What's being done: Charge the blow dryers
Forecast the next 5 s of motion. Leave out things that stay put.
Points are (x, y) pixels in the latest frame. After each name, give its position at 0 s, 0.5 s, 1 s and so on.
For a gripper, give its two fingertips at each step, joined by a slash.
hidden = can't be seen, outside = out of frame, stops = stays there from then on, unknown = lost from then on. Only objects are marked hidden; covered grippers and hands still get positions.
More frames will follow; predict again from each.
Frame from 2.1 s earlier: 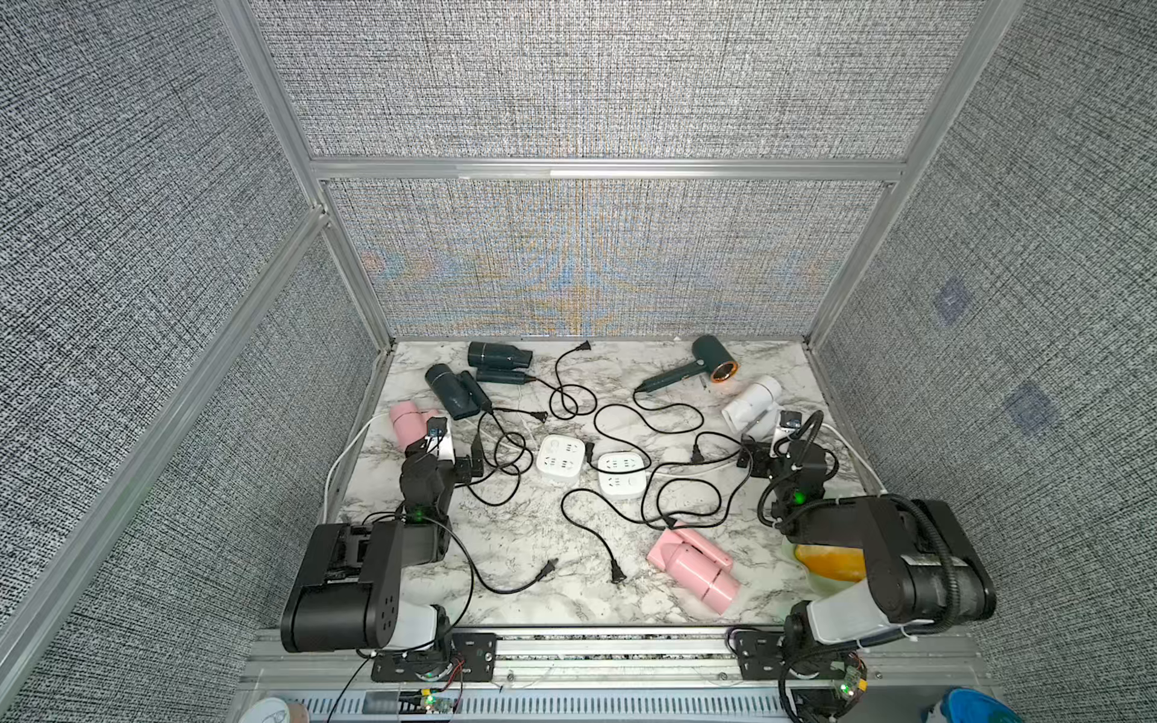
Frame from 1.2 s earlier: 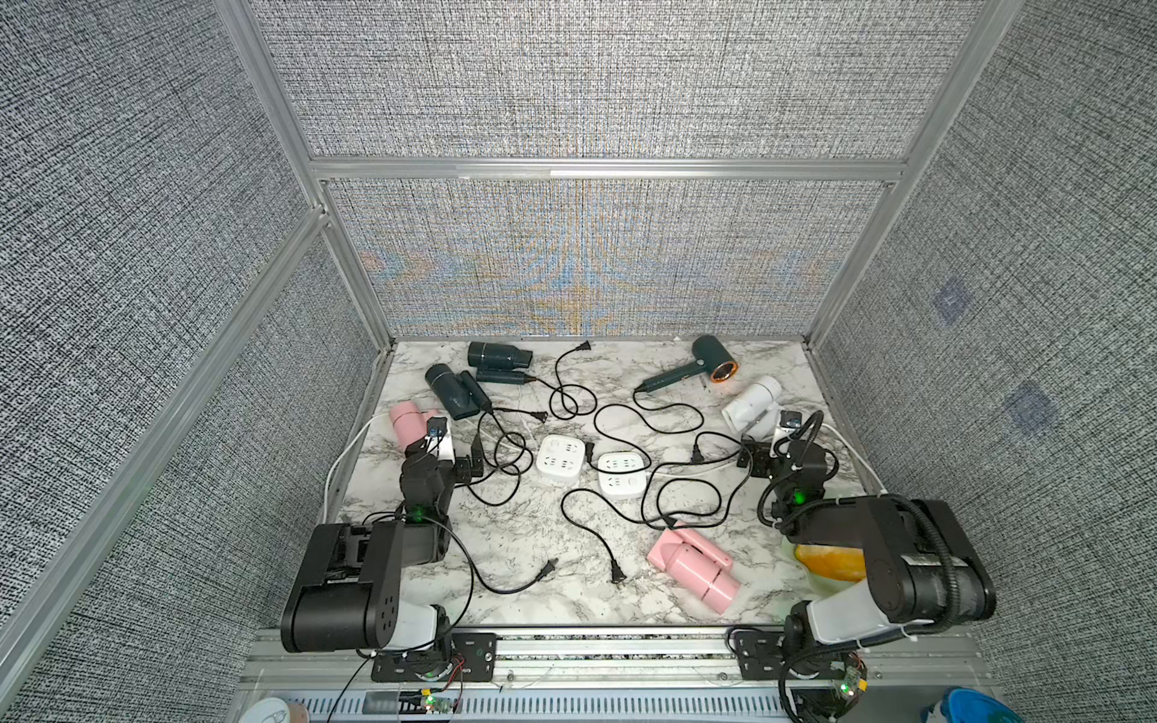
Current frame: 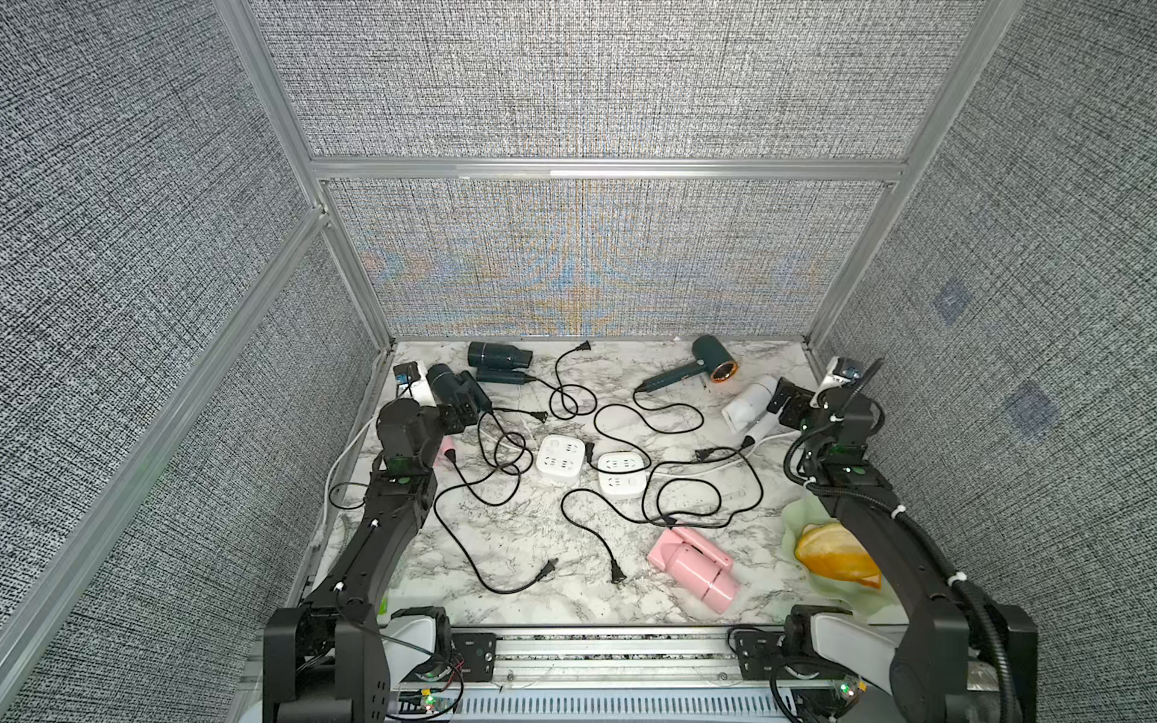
robot's left gripper: (424, 392)/(469, 384) (463, 433)/(497, 420) (480, 450)/(506, 438) (485, 455)/(511, 442) (489, 456)/(515, 444) (490, 457)/(516, 444) (493, 456)/(519, 444) (493, 453)/(519, 442) (496, 452)/(524, 442) (501, 457)/(530, 447) (504, 456)/(533, 447)
robot's right gripper: (780, 380)/(826, 395) (655, 380)/(690, 380) (584, 371)/(599, 371) (566, 378)/(575, 379) (563, 396)/(572, 396) (572, 404)/(580, 403) (571, 409)/(580, 407) (573, 408)/(583, 405) (577, 414)/(586, 409) stops

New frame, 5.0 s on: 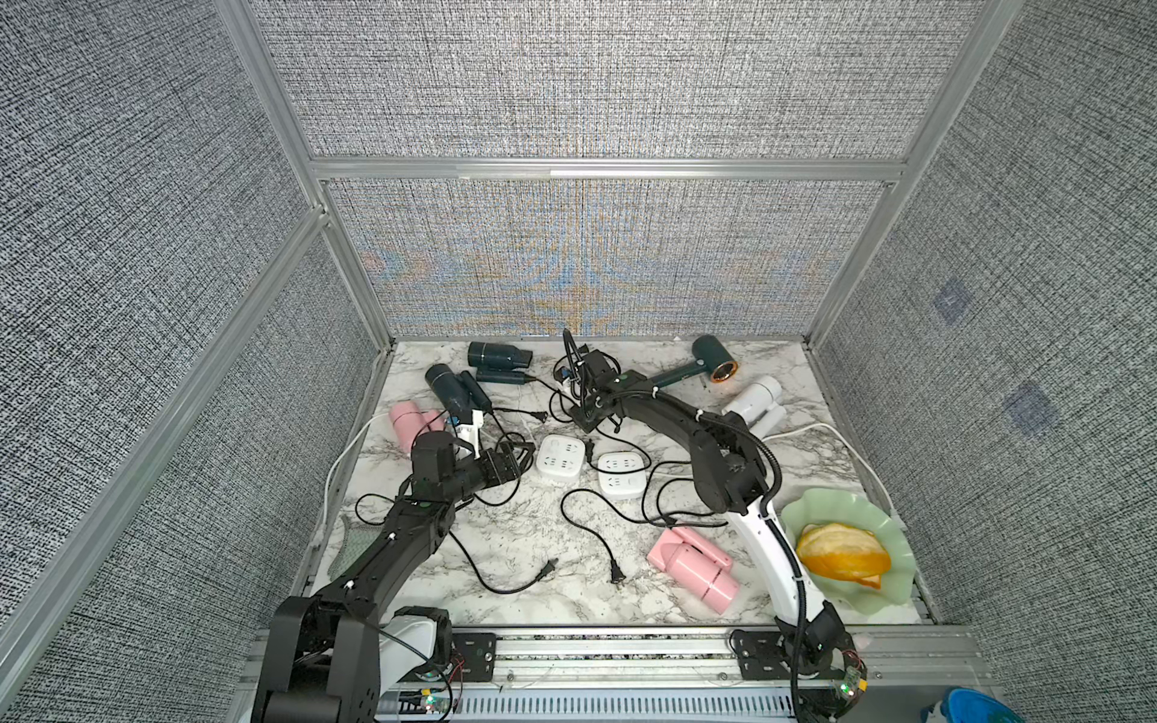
black plug of dark blow dryer: (584, 345) (584, 345) hidden hidden hidden hidden (590, 384) (587, 410) (600, 419) (600, 423) (610, 421)
robot's left gripper: (504, 456)/(533, 447) (505, 456)/(533, 448) (515, 448)/(535, 436) (541, 426)/(555, 412) (557, 414)/(567, 404) (567, 406)/(568, 405) (562, 392)/(564, 392) (566, 379)/(567, 379) (571, 385)/(572, 386) (573, 363)/(579, 365) (562, 377)/(580, 383)
robot's right gripper: (576, 421)/(585, 412) (579, 418)/(581, 417) (578, 408)/(579, 408) (574, 419)/(575, 418) (570, 424)/(571, 423) (569, 425)/(574, 421) (589, 403)/(600, 397) (590, 390)/(607, 379) (590, 380)/(602, 371) (610, 375)/(611, 375) (630, 370)/(630, 370)

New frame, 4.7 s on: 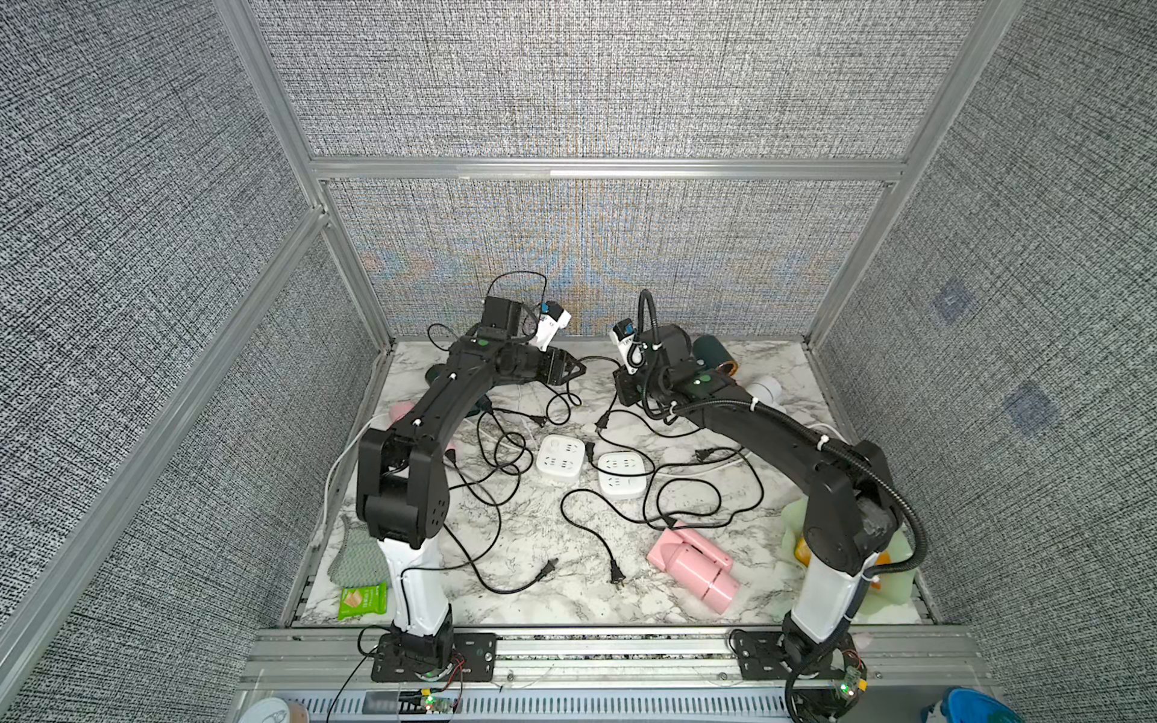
robot's left gripper: (571, 365)/(584, 369) (571, 410)/(588, 416) (590, 413)/(608, 419) (599, 422)/(614, 430) (602, 431)/(610, 435) (603, 436)/(608, 439) (604, 437)/(610, 441) (603, 435)/(610, 438) (603, 437)/(609, 440) (589, 436)/(607, 441) (547, 455)/(563, 453)
robot's right gripper: (616, 373)/(617, 372) (630, 373)/(631, 373) (623, 379)/(623, 379) (619, 379)/(620, 379) (619, 380)/(620, 379) (616, 383)/(624, 382) (617, 421)/(629, 421) (605, 422)/(612, 422) (606, 423)/(607, 424) (611, 416)/(612, 416) (585, 412)/(586, 412)

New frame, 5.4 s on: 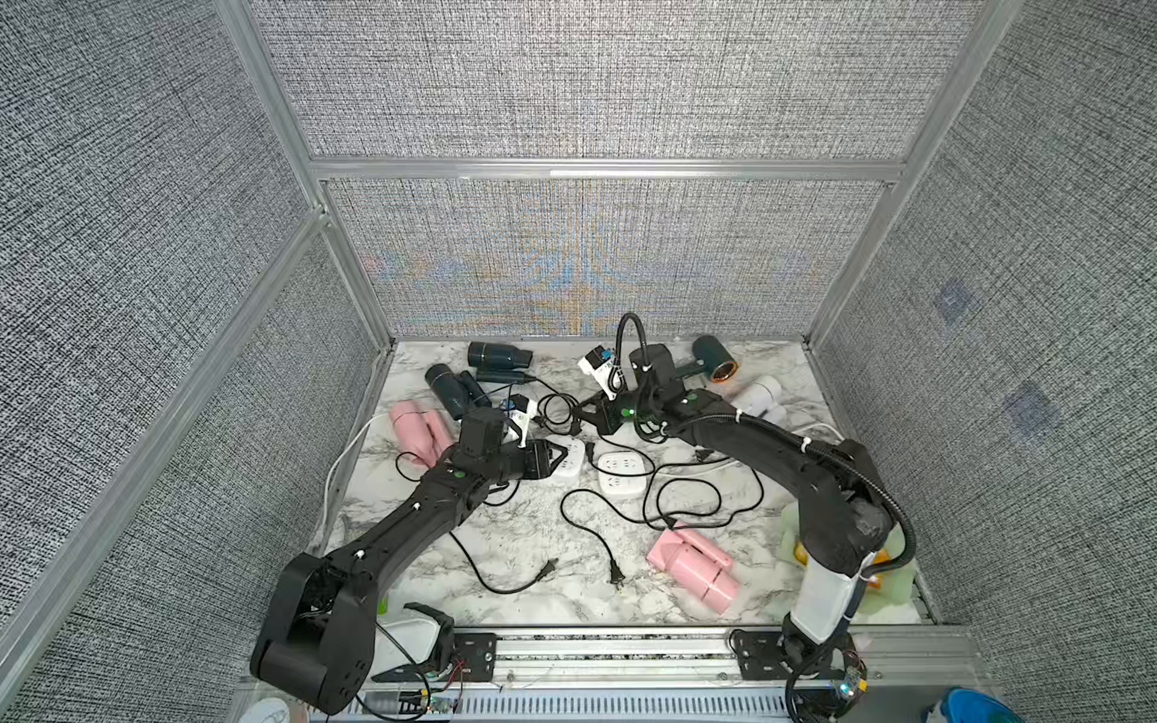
robot's left gripper: (552, 452)/(567, 451) (553, 428)/(569, 427) (562, 417)/(574, 412) (567, 414)/(569, 412) stops
robot's right gripper: (573, 411)/(574, 410) (578, 419)/(578, 418) (572, 425)/(573, 425) stops

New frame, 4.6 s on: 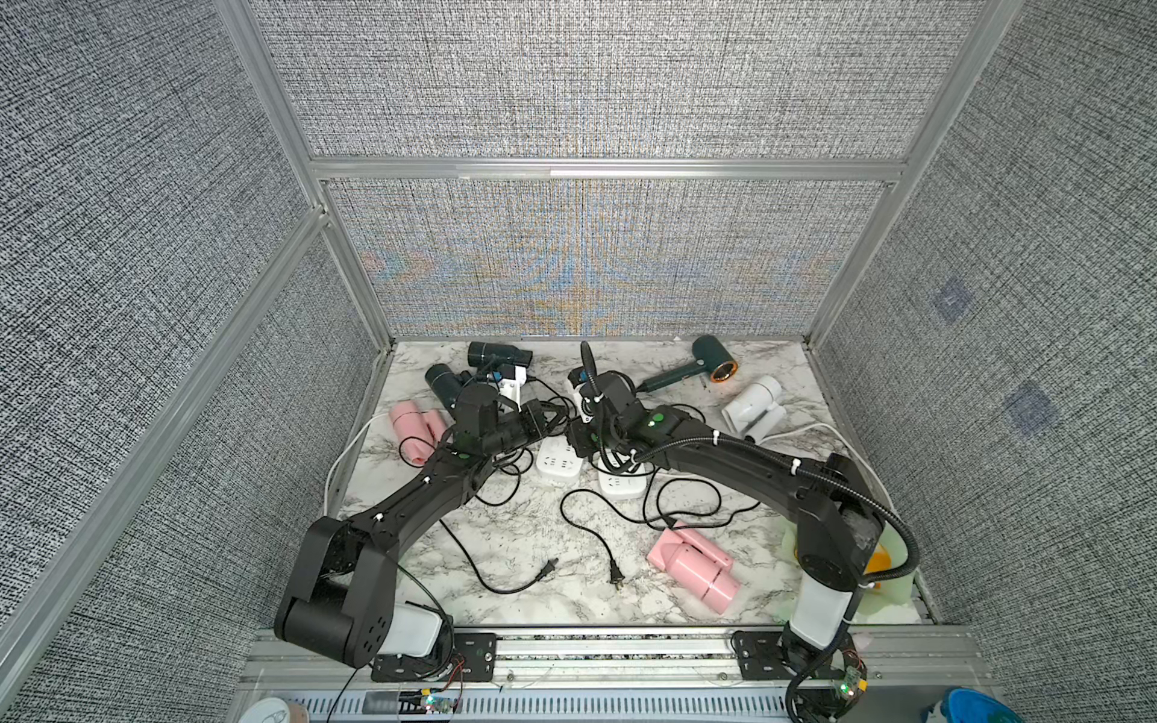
robot's left gripper: (564, 410)/(565, 410) (563, 408)/(565, 407) (565, 410)/(566, 409) (550, 420)/(567, 411) (526, 467)/(553, 451) stops

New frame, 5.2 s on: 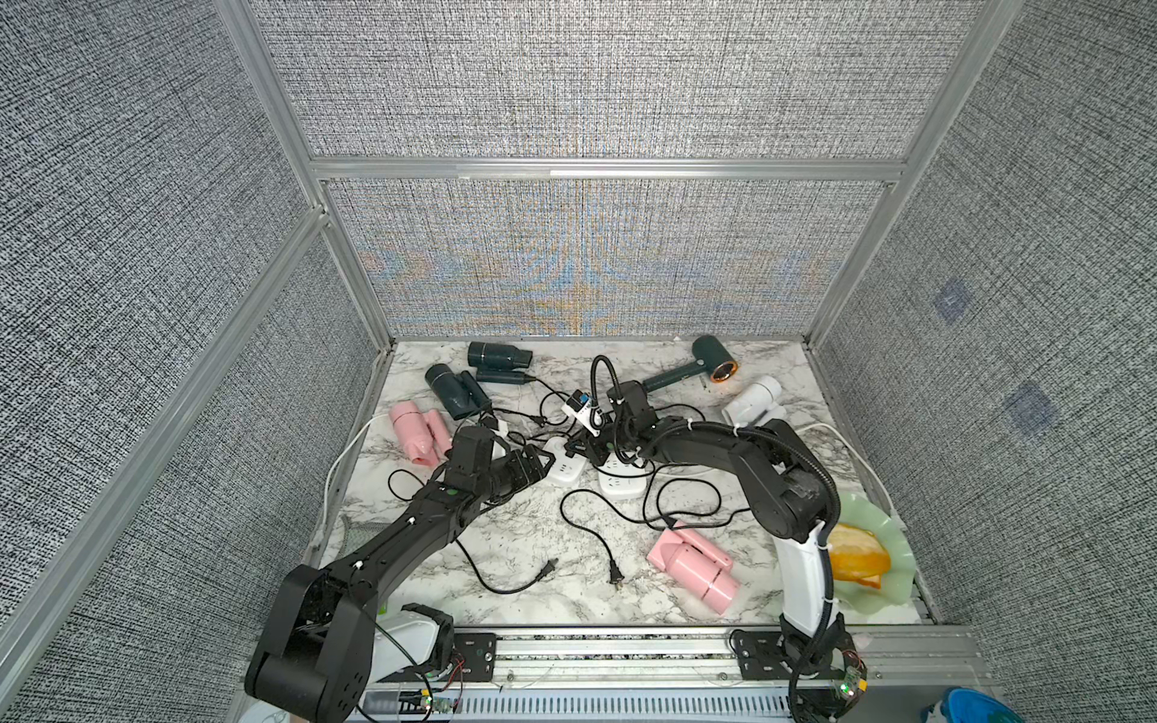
robot's left gripper: (527, 474)/(554, 458) (527, 472)/(552, 457) (509, 455)/(535, 440) (465, 445)/(496, 430) (454, 436)/(478, 423) (472, 431)/(485, 424) (482, 427)/(483, 426) (493, 406)/(495, 406) (514, 401)/(516, 401) (535, 410)/(536, 410) (538, 416)/(539, 417)
robot's right gripper: (568, 448)/(570, 445) (569, 447)/(572, 444) (571, 454)/(585, 438) (581, 463)/(599, 447) (601, 465)/(622, 452) (600, 466)/(623, 454) (604, 472)/(625, 460) (613, 465)/(628, 458) (617, 447)/(629, 439) (594, 442)/(604, 431) (569, 416)/(579, 406)

